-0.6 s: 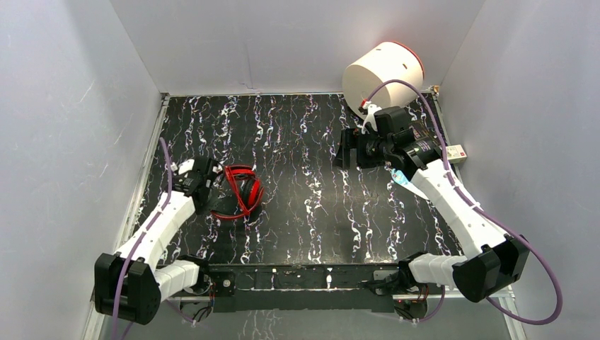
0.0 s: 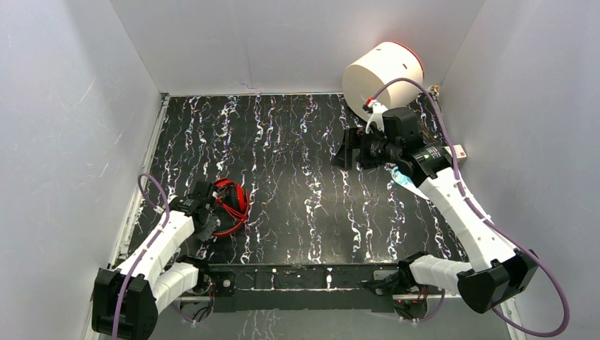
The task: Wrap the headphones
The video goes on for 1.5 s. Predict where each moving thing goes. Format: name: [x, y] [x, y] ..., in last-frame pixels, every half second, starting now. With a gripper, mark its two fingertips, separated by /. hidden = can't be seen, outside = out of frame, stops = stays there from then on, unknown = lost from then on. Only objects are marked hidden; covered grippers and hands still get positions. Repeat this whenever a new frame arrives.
robot's left gripper: [207, 235]/[208, 233] [196, 241]/[207, 214] [162, 163]/[183, 139] [154, 115]/[185, 112]
robot's right gripper: [332, 161]/[354, 158] [338, 154]/[362, 150] [385, 137]/[415, 129] [412, 130]/[447, 123]

